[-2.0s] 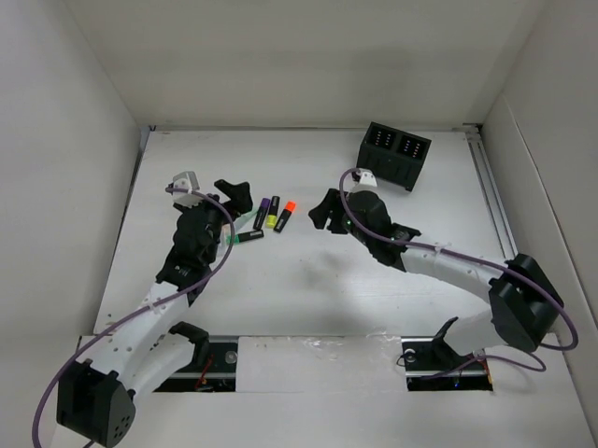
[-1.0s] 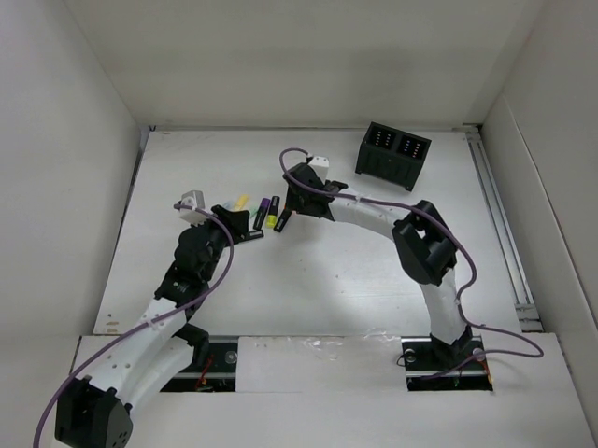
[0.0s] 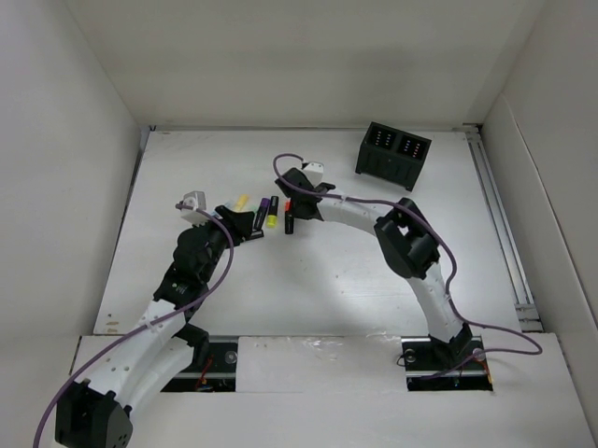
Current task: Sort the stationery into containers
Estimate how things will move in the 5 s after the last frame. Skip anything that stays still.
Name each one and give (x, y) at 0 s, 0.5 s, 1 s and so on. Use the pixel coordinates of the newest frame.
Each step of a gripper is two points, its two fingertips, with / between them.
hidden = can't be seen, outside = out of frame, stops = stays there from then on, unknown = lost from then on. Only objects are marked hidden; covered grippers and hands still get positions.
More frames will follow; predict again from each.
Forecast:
black highlighter with orange cap: (290, 217) (290, 217) (292, 217) (298, 219) (305, 220) hidden hidden hidden (387, 147) stops
left gripper: (220, 207)/(253, 214) (222, 207)/(256, 216) (224, 207)/(258, 216) (225, 207)/(258, 216) (225, 207)/(259, 217) (227, 207)/(261, 217) (229, 207)/(262, 217) (230, 206)/(262, 218) (231, 205)/(255, 221) (243, 203)/(262, 215) (262, 206)/(280, 208)
right gripper: (284, 205)/(299, 215) (289, 181)/(309, 188) (285, 207)/(302, 211) (291, 213)/(306, 215) (299, 215)/(312, 217) (380, 125)/(389, 129) (376, 138)/(387, 141) (358, 150)/(374, 162) (342, 149)/(360, 172) (332, 186)/(351, 201) (345, 191)/(359, 205)

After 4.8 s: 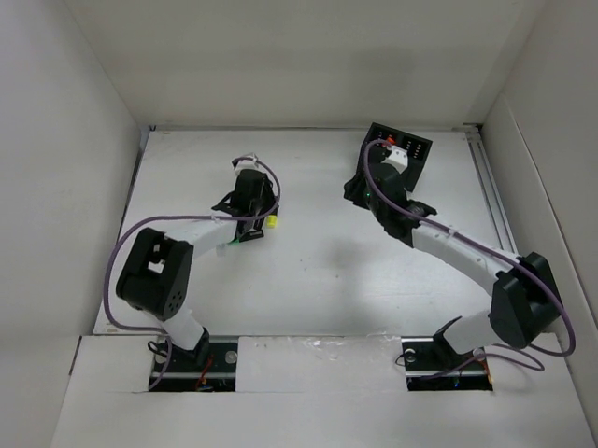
black highlighter with yellow cap: (273, 212) (273, 212) (277, 209) (297, 213) (310, 219) (314, 223) (352, 176) (388, 141) hidden hidden hidden
left gripper: (260, 203)/(278, 205) (265, 210)/(283, 212) (273, 211)/(284, 213) (292, 214)/(302, 217) (304, 220)/(313, 223) (306, 220)/(318, 227) (287, 199)/(306, 217) (266, 201)/(286, 220) (260, 206)/(280, 221) (257, 208)/(277, 219) (255, 212)/(274, 218)
right gripper: (345, 190)/(359, 204) (346, 191)/(361, 207) (341, 191)/(360, 207) (330, 196)/(353, 208) (319, 203)/(337, 211) (315, 205)/(324, 210) (354, 166)/(362, 171) (387, 135)/(394, 142) (384, 148)/(392, 157) (374, 170)/(384, 182) (364, 183)/(375, 199)

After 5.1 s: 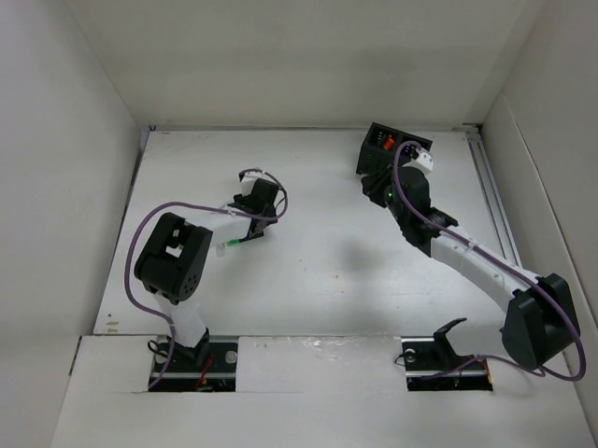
black highlighter with purple cap: hidden hidden (290, 202) (301, 212) (314, 206) (332, 190) (350, 174) (369, 158) (386, 143) stops
left gripper: (255, 213)/(274, 218) (259, 214)/(271, 217) (284, 201)/(293, 205) (296, 212)/(305, 216) (291, 218)/(302, 222) (278, 220)/(290, 225) (264, 223)/(278, 229) (251, 225)/(266, 232) (238, 228)/(254, 235) (243, 229)/(257, 236) (247, 231)/(260, 237)
right gripper: (362, 183)/(373, 200) (348, 183)/(365, 203) (324, 192)/(349, 207) (307, 201)/(324, 210) (307, 203)/(318, 210) (320, 201)/(329, 209) (332, 199)/(341, 209) (344, 196)/(352, 209) (356, 194)/(363, 208) (352, 196)/(361, 210) (349, 198)/(359, 212)

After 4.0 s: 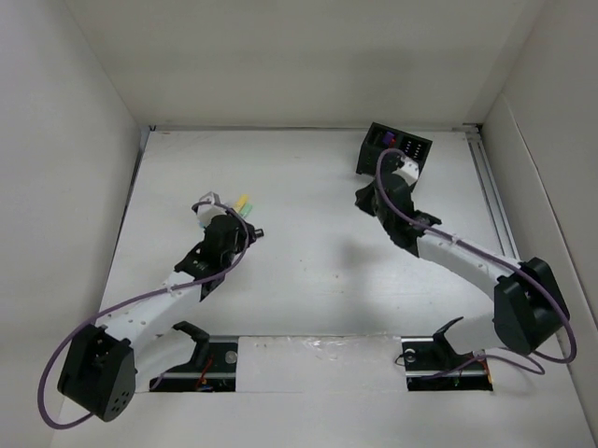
black highlighter with green cap: (246, 237) (249, 238) (252, 240) (256, 241) (259, 243) (262, 244) (264, 245) (278, 242) (283, 241) (299, 240) (311, 235)
left gripper: (238, 228)/(254, 235) (242, 229)/(257, 236) (247, 231)/(260, 237) (251, 232)/(263, 238) (255, 234)/(266, 239) (259, 236)/(269, 240) (262, 238)/(272, 243) (274, 239)/(285, 242) (278, 237)/(288, 241) (295, 236)/(305, 240) (302, 230)/(316, 238)
right gripper: (356, 194)/(363, 208) (353, 196)/(361, 210) (349, 198)/(359, 212) (346, 199)/(357, 213) (342, 201)/(355, 215) (339, 203)/(353, 217) (335, 206)/(355, 222) (333, 203)/(354, 221) (330, 201)/(353, 220) (317, 212)/(337, 223) (308, 214)/(322, 222)

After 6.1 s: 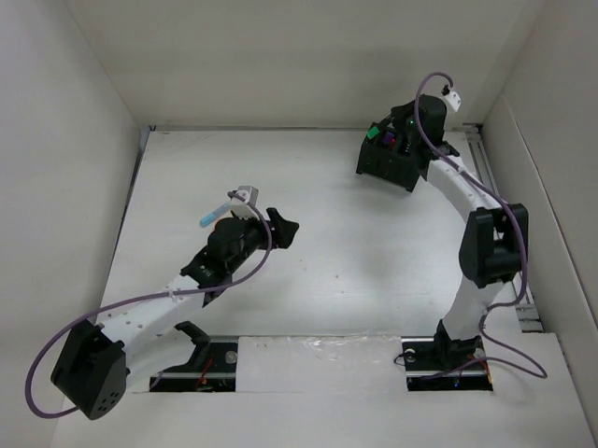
pastel green highlighter: hidden hidden hidden hidden hidden hidden hidden hidden (289, 215) (304, 223) (315, 213)
left gripper: (271, 209)/(298, 226) (271, 210)/(293, 229) (263, 202)/(279, 233) (239, 206)/(258, 226) (236, 207)/(255, 222) (239, 213)/(256, 222) (246, 218)/(259, 224) (257, 223)/(266, 227) (283, 219)/(291, 223) (296, 225)/(305, 229) (285, 206)/(307, 227)
right gripper: (389, 115)/(394, 123) (387, 129)/(395, 135) (376, 133)/(390, 147) (362, 193)/(372, 211) (356, 203)/(373, 222) (353, 205)/(373, 225) (350, 206)/(371, 226) (343, 205)/(366, 224) (315, 208)/(341, 219) (299, 209)/(316, 217) (312, 202)/(323, 208)

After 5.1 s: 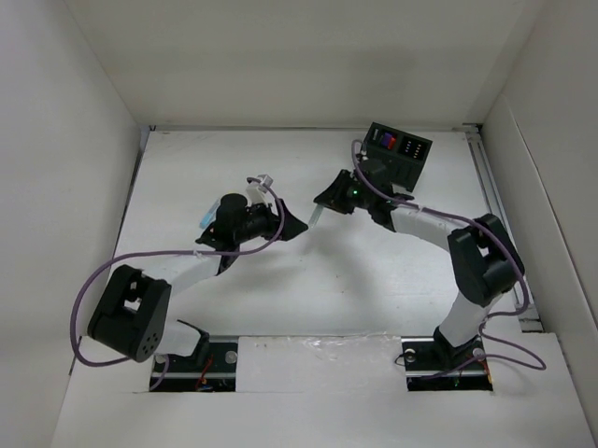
pastel green highlighter: (317, 212) (401, 143) (418, 143) hidden hidden (401, 153) stops
pastel yellow highlighter: hidden (229, 209) (229, 209) (229, 209) (229, 209) hidden hidden hidden hidden hidden (283, 205)
left gripper: (283, 203)/(307, 227) (275, 203)/(306, 227) (278, 204)/(309, 231) (277, 203)/(307, 228) (260, 201)/(285, 222) (240, 194)/(261, 211) (236, 194)/(257, 205) (228, 200)/(250, 206) (234, 208)/(252, 211) (254, 214)/(264, 217) (278, 214)/(288, 219)
right gripper: (314, 201)/(324, 206) (409, 134)/(414, 141) (419, 137)/(424, 145) (406, 125)/(421, 149) (398, 166)/(406, 188) (367, 190)/(383, 211) (357, 196)/(379, 218) (354, 197)/(377, 219) (351, 197)/(374, 219) (346, 196)/(370, 217) (335, 203)/(359, 217)

